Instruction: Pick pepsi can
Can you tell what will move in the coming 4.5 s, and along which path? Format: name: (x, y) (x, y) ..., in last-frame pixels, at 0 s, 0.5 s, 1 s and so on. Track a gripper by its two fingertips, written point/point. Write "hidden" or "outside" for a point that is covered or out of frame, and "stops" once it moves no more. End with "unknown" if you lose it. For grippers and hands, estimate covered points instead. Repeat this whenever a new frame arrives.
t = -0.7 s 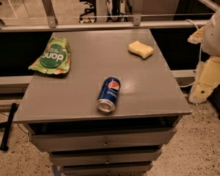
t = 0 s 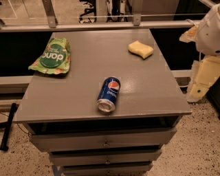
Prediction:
blue Pepsi can: (109, 95) (109, 95) (109, 95) (109, 95) (109, 95) (109, 95) (109, 95) (108, 94) (106, 91) (103, 83)
robot gripper: (180, 39)/(189, 101) (135, 52)/(159, 108) (89, 64)/(130, 115) (71, 76)/(122, 114) (63, 78)/(120, 107) (66, 77)/(120, 99) (75, 79)/(122, 96) (87, 83)/(120, 94) (94, 83)/(117, 91) (96, 75)/(116, 83)

